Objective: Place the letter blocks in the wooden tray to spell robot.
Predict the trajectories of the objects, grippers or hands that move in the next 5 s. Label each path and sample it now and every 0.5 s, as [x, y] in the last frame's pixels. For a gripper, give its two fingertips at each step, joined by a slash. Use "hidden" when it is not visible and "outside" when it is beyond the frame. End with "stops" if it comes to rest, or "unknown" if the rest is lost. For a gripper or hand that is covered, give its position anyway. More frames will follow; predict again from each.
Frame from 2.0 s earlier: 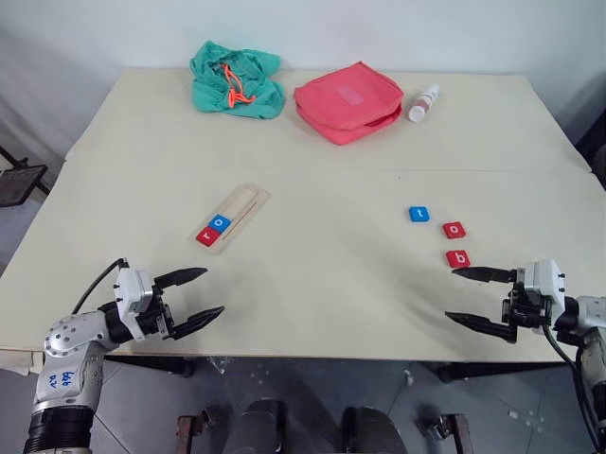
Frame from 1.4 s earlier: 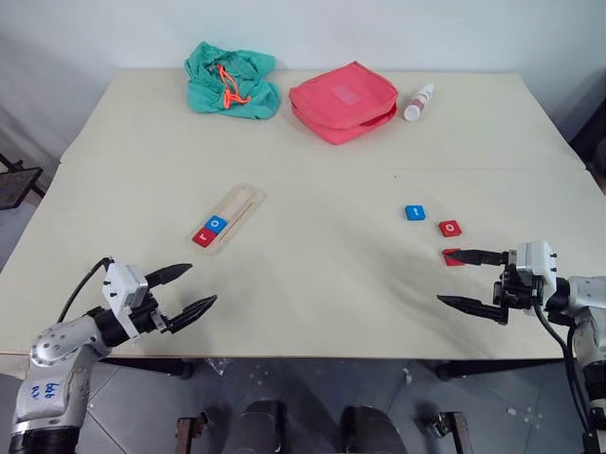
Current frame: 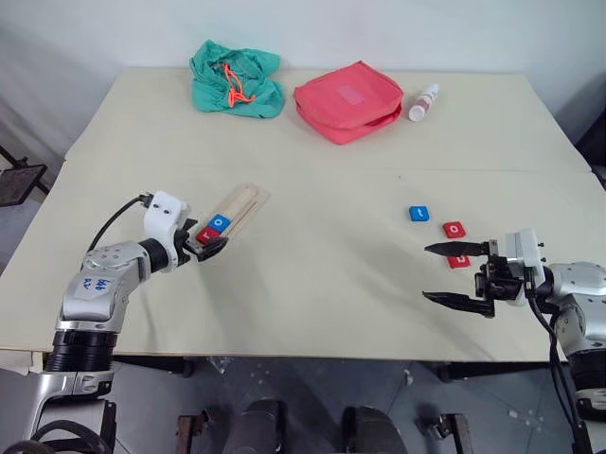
wooden tray: [230, 219] [230, 219] [233, 219] [260, 241] [310, 265] [346, 281] [346, 287] stops
red letter r block: [207, 236] [209, 236] [210, 236] [230, 255] [271, 268] [304, 277] [308, 281] stops
blue letter o block: [219, 223] [221, 223] [222, 223] [247, 246] [290, 264] [324, 277] [328, 282] stops
left gripper: [198, 221]/[228, 238] [205, 223]/[235, 241] [205, 224]/[233, 240] [233, 239]/[252, 266] [281, 252]/[288, 286] [317, 264]/[318, 300] [323, 259]/[322, 299] [282, 226]/[290, 271] [261, 254]/[264, 302] stops
right gripper: [424, 249]/[422, 293] [425, 253]/[423, 298] [435, 236]/[427, 279] [437, 236]/[430, 280] [444, 253]/[439, 297] [447, 270]/[441, 316] [451, 270]/[442, 312] [479, 243]/[448, 269] [491, 266]/[453, 275] [494, 276]/[454, 284] [496, 271]/[455, 279]

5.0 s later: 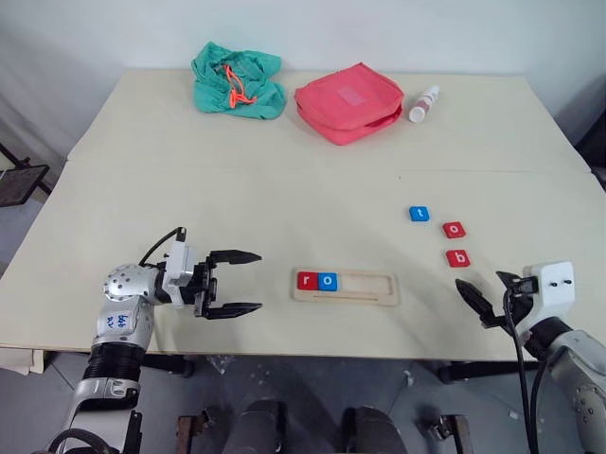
red letter b block: [457, 258] [458, 258] [458, 257] [454, 258] [451, 284] [447, 286] [446, 287] [446, 287] [443, 287] [410, 283] [372, 281]
left gripper: [262, 257]/[262, 305] [259, 259]/[260, 307] [258, 261]/[259, 309] [252, 256]/[255, 302] [251, 250]/[254, 296] [251, 251]/[254, 297] [251, 258]/[252, 306] [243, 276]/[247, 327] [243, 274]/[249, 325] stops
right gripper: [496, 271]/[455, 279] [486, 262]/[452, 268] [475, 255]/[448, 260] [467, 255]/[442, 260] [462, 281]/[437, 283] [464, 273]/[428, 288] [455, 259]/[438, 297] [444, 272]/[443, 313] [440, 276]/[442, 298] [410, 273]/[412, 294] [374, 271]/[374, 292]

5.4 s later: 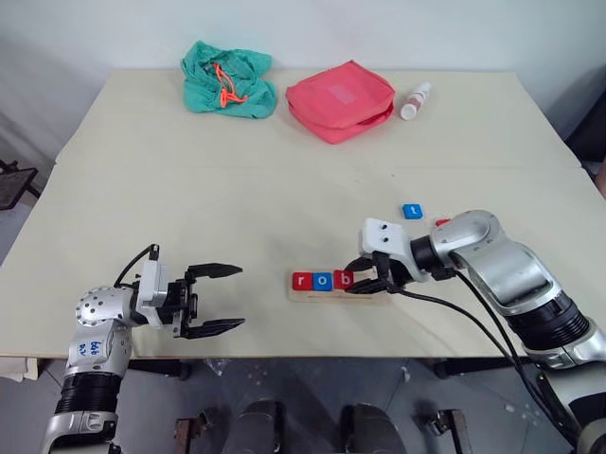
red letter o block: [448, 227] [448, 227] [448, 227] [448, 227] [448, 227] [448, 227] [448, 227] [448, 227] [448, 227] [455, 231] [450, 267]
left gripper: [242, 270]/[245, 320] [242, 267]/[244, 317] [241, 264]/[244, 314] [242, 260]/[245, 310] [243, 258]/[247, 305] [244, 255]/[247, 303] [244, 254]/[247, 303] [244, 256]/[247, 304] [244, 262]/[248, 310] [245, 261]/[248, 310] [245, 255]/[248, 303]
right gripper: [345, 269]/[345, 290] [350, 266]/[349, 294] [358, 264]/[355, 299] [386, 255]/[376, 292] [454, 248]/[427, 269] [485, 236]/[450, 248] [485, 230]/[450, 242] [478, 215]/[442, 225] [462, 219]/[434, 224] [465, 225]/[439, 226] [459, 262]/[433, 261]

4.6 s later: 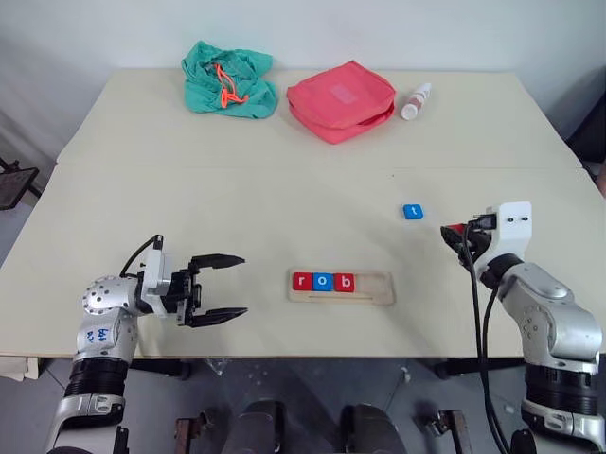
red letter o block: [456, 232] [448, 276] [439, 281] [439, 281] [439, 281] [431, 271] [384, 273] [369, 277] [365, 281] stops
left gripper: [245, 260]/[248, 309] [245, 253]/[248, 302] [245, 257]/[247, 306] [244, 266]/[246, 315] [238, 274]/[242, 325] [238, 273]/[243, 324] [240, 271]/[246, 321] [240, 275]/[247, 326] [240, 274]/[248, 324] [241, 268]/[248, 317] [240, 267]/[248, 316]
right gripper: [467, 226]/[440, 227] [457, 270]/[432, 270] [458, 270]/[417, 270] [452, 264]/[430, 298] [445, 260]/[437, 298] [434, 259]/[430, 281] [384, 262]/[382, 283] [368, 266]/[367, 287] [363, 261]/[363, 297] [376, 274]/[376, 284] [373, 277]/[373, 280]

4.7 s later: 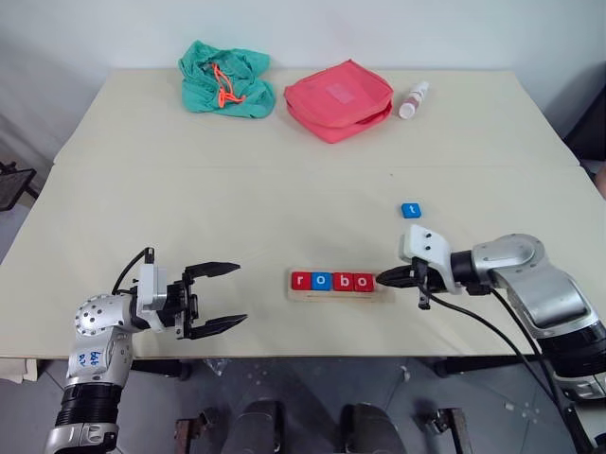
red letter b block: [344, 282] [340, 281] [337, 281] stops
red letter o block: [364, 282] [360, 281] [356, 281] stops
blue letter t block: [410, 210] [410, 210] [410, 210] [410, 210] [410, 210] [410, 210] [407, 209] [403, 208] [405, 216] [418, 251] [426, 273]
left gripper: [241, 267]/[248, 316] [240, 267]/[247, 316] [239, 267]/[247, 317] [239, 265]/[246, 314] [241, 261]/[247, 310] [245, 262]/[249, 310] [244, 270]/[247, 319] [240, 272]/[245, 321] [232, 266]/[238, 315] [229, 260]/[235, 309] [227, 257]/[234, 306]
right gripper: [376, 277]/[376, 280] [371, 277]/[371, 280] [366, 277]/[366, 280] [377, 264]/[376, 269] [411, 230]/[397, 241] [434, 201]/[400, 215] [425, 200]/[393, 210] [417, 203]/[390, 211] [417, 211]/[395, 217] [431, 247]/[407, 252] [444, 267]/[413, 278]

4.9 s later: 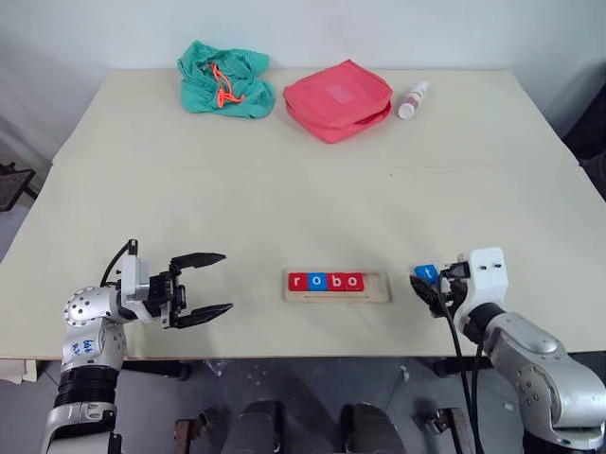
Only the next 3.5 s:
blue letter t block: [426, 273] [426, 273] [426, 273] [420, 271] [393, 263] [374, 278] stops
left gripper: [226, 256]/[233, 305] [229, 262]/[237, 311] [231, 268]/[239, 318] [226, 273]/[238, 322] [230, 264]/[241, 313] [232, 262]/[242, 311] [227, 258]/[240, 304] [213, 244]/[233, 286]
right gripper: [445, 269]/[410, 275] [441, 262]/[423, 287] [434, 258]/[432, 295] [416, 257]/[419, 286] [394, 253]/[392, 274] [375, 270]/[373, 289] [382, 260]/[379, 292] [402, 253]/[401, 297]

